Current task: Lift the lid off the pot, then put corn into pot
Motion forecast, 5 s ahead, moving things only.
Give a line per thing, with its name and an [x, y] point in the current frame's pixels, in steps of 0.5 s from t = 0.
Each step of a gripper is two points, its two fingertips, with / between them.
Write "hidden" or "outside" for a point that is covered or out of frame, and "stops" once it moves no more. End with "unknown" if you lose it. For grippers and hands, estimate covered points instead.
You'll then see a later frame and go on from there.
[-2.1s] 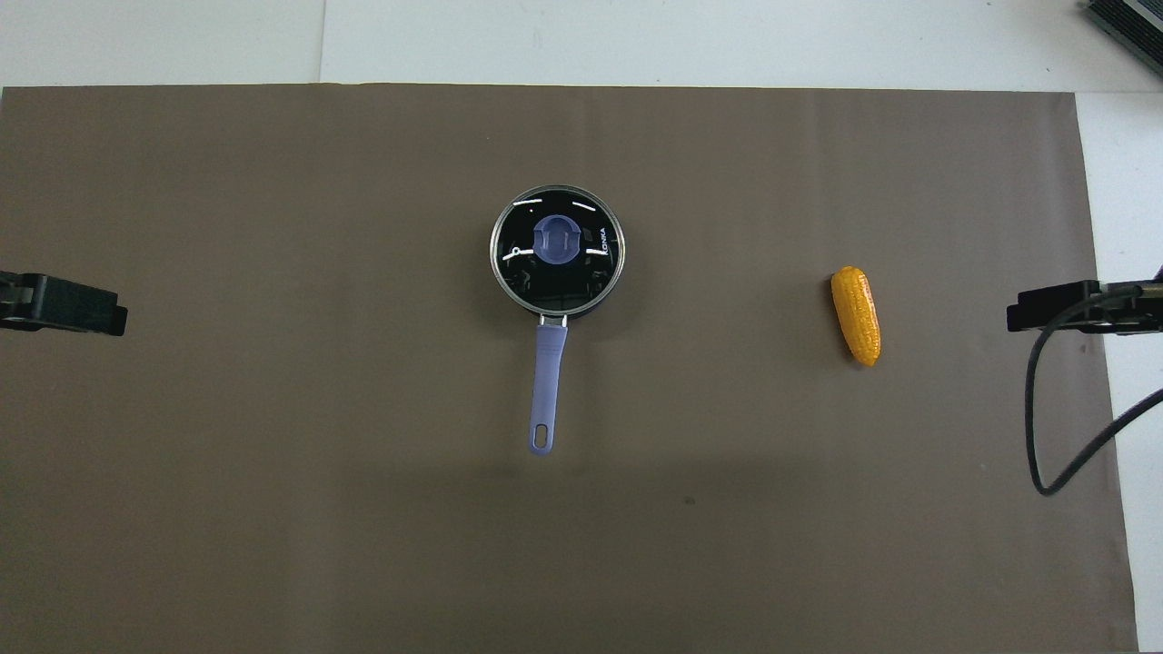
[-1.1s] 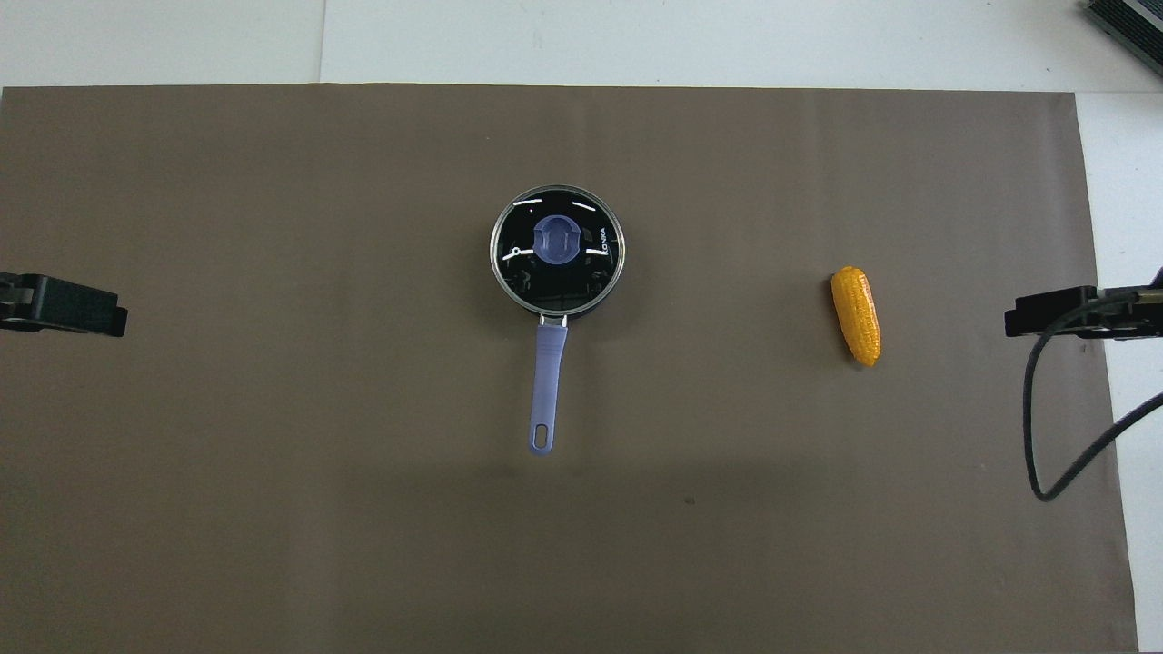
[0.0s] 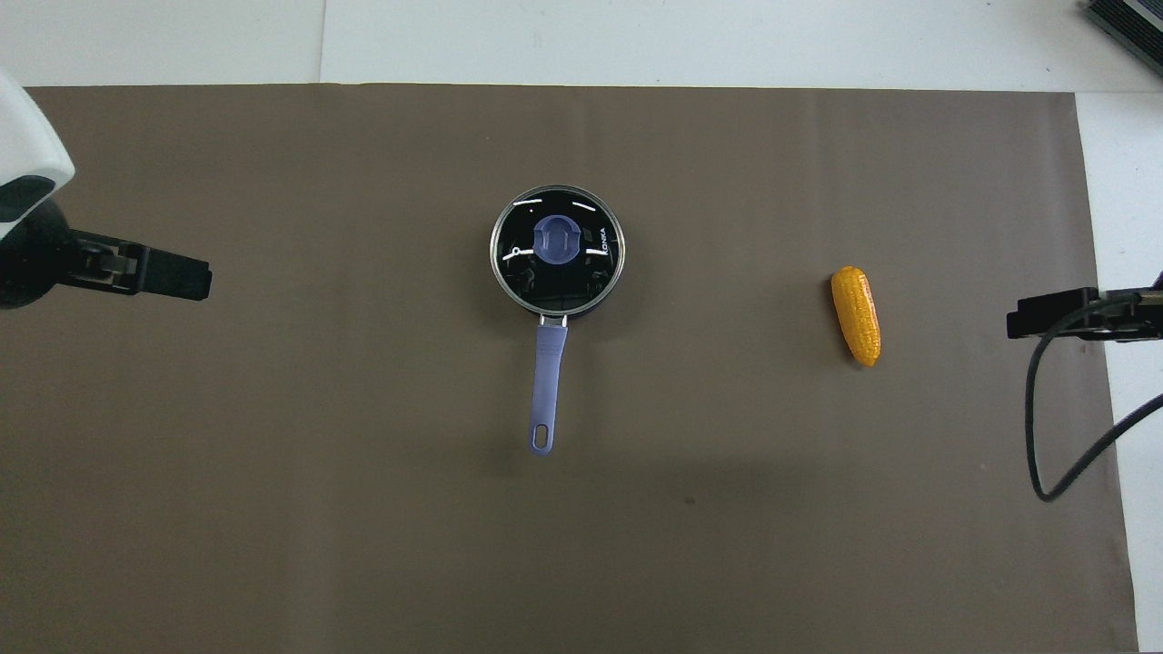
glass lid with blue knob: [558, 251] [558, 251] [558, 251] [558, 251] [558, 251] [558, 251] [558, 251] [558, 251] [553, 239] [554, 231] [521, 210]
yellow corn cob: [856, 316] [856, 316] [856, 316] [856, 316] [856, 316] [856, 316] [856, 316] [856, 316] [860, 313] [864, 311] [887, 295]
left gripper: [209, 287]/[207, 274] [341, 257]/[339, 244] [412, 257]/[410, 245] [572, 248]/[544, 241] [578, 244]/[540, 239] [580, 248]/[540, 243] [580, 245]/[540, 240] [571, 240]/[547, 236] [565, 230]/[543, 226] [565, 220]/[543, 217] [530, 200]/[508, 196]
right gripper: [1007, 327]/[1018, 312] [991, 299]/[1002, 286] [973, 287]/[984, 275] [861, 247]/[899, 241] [837, 281]/[883, 274] [834, 304]/[882, 297] [836, 310]/[883, 303] [838, 318]/[876, 310] [842, 315]/[880, 308] [846, 313]/[884, 306] [868, 297]/[909, 289]

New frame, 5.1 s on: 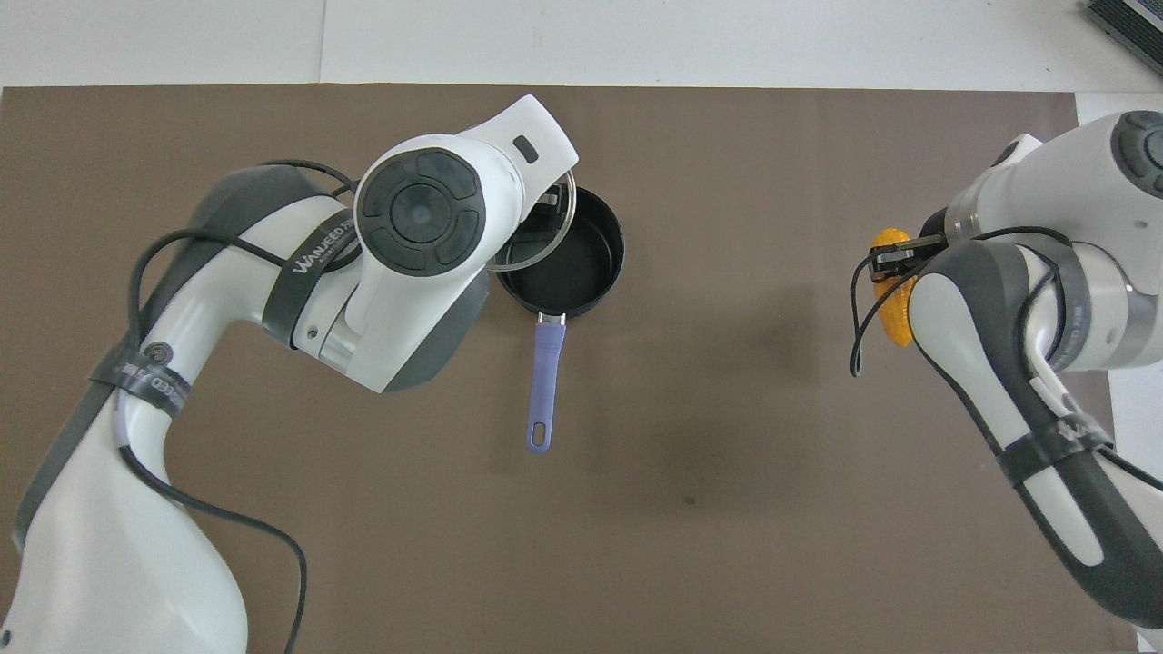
glass lid with blue knob: [509, 203] [409, 206] [280, 211] [256, 244] [246, 262] [243, 267] [249, 270] stops
yellow corn cob: [896, 289] [780, 290] [608, 266] [560, 267] [554, 271] [554, 270] [554, 267] [551, 263] stops
left gripper: [516, 193]/[494, 189] [414, 200]/[392, 194] [270, 202]/[247, 198] [246, 237]/[225, 233] [236, 257]/[215, 251] [234, 261]/[212, 256] [242, 264]/[215, 258] [247, 258]/[213, 252] [216, 242]/[190, 234] [148, 263]/[135, 250] [97, 326]/[88, 314]
right gripper: [876, 291]/[918, 283] [758, 287]/[804, 287] [587, 259]/[632, 268] [540, 260]/[581, 269] [534, 265]/[574, 273] [535, 264]/[573, 272] [536, 262]/[574, 269] [530, 259]/[574, 266] [547, 234]/[595, 239] [641, 187]/[679, 186] [791, 191]/[818, 181]

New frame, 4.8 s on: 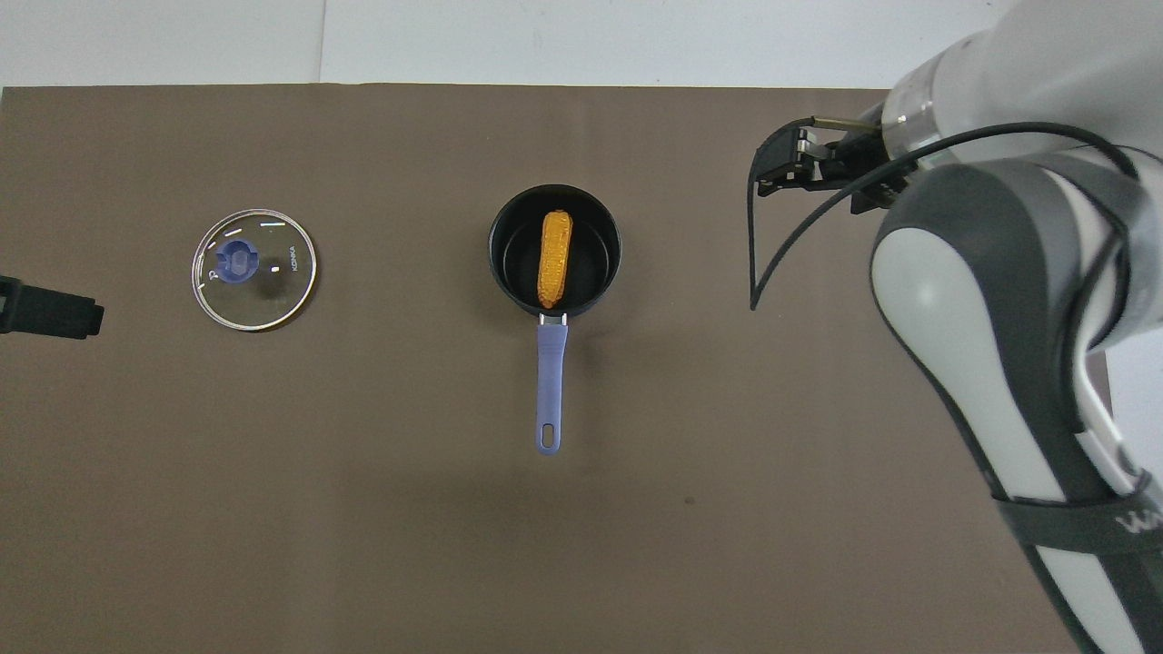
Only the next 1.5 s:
left gripper: [100, 325]/[91, 312] [89, 329]/[80, 316] [70, 335]/[59, 322] [60, 336]/[49, 322]
right gripper: [758, 184]/[790, 176] [866, 208]/[881, 192] [899, 269]/[910, 250] [1008, 322]/[1026, 307]

